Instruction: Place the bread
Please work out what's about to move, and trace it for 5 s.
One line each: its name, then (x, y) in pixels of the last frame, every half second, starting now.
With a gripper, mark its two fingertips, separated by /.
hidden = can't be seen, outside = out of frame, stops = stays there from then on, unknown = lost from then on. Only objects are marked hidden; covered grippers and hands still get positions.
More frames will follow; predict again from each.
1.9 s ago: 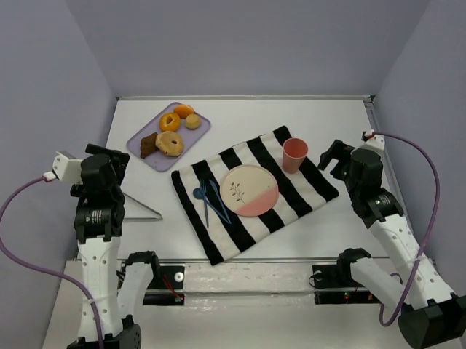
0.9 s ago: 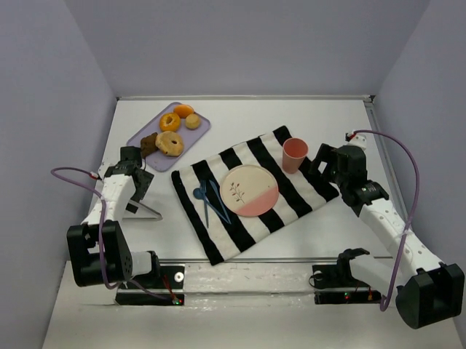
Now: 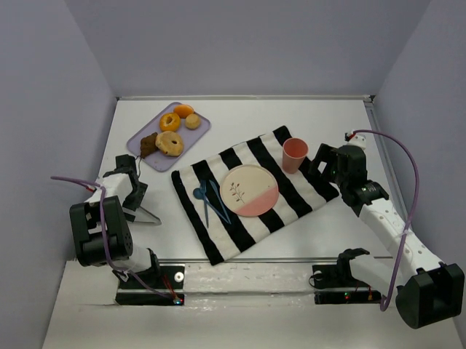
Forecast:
metal tongs: (130, 210) (130, 210) (130, 210) (130, 210) (130, 210) (129, 209) (128, 206) (136, 174) (150, 162) (159, 159) (162, 155)
robot's left gripper: (131, 219)/(140, 199) (132, 216)/(141, 195) (126, 218)/(137, 197) (134, 227)/(144, 206) (135, 224)/(143, 202) (130, 224)/(137, 205) (132, 218)/(135, 209) (135, 176)/(142, 167) (157, 176)/(167, 170) (157, 173)/(167, 167) (157, 169)/(169, 163)

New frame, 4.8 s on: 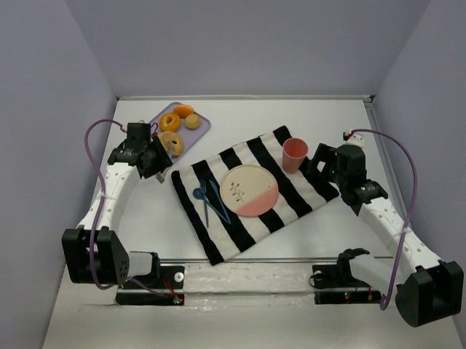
metal tongs: (162, 157) (163, 151) (164, 145) (190, 159) (223, 189) (223, 190) (212, 170) (200, 148) (192, 131) stops
large tan bagel: (170, 143) (172, 138) (173, 134) (209, 140) (251, 178) (250, 189) stops
robot's left gripper: (158, 170)/(170, 164) (158, 161)/(170, 155) (160, 158)/(168, 155) (187, 158)/(195, 156) (216, 201)/(223, 201) (215, 197)/(227, 197) (204, 179)/(215, 177) (184, 150)/(195, 147) (184, 134)/(198, 132) (187, 135)/(201, 135) (187, 137)/(197, 136)

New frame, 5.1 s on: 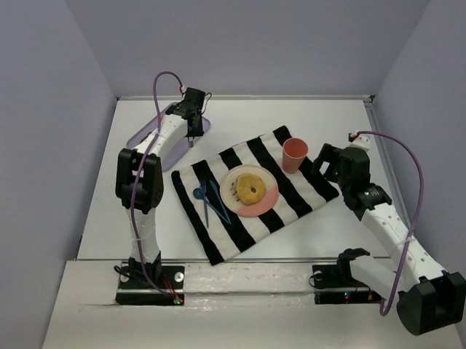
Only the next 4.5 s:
metal tongs: (191, 127) (209, 134) (253, 183) (250, 209) (239, 204) (239, 202) (229, 180) (180, 171) (150, 189) (147, 201)
large tan bagel: (250, 188) (250, 188) (250, 188) (250, 188) (237, 181) stops
small round bun: hidden (222, 113) (271, 167) (269, 198) (253, 187) (256, 190) stops
robot's left gripper: (189, 135)/(196, 135) (192, 137)/(200, 136) (245, 188)/(252, 190) (242, 213)/(249, 216) (231, 210)/(239, 212) (226, 206)/(241, 210) (218, 186)/(233, 188) (204, 173)/(217, 173) (147, 202)/(155, 192) (140, 206)/(156, 186)

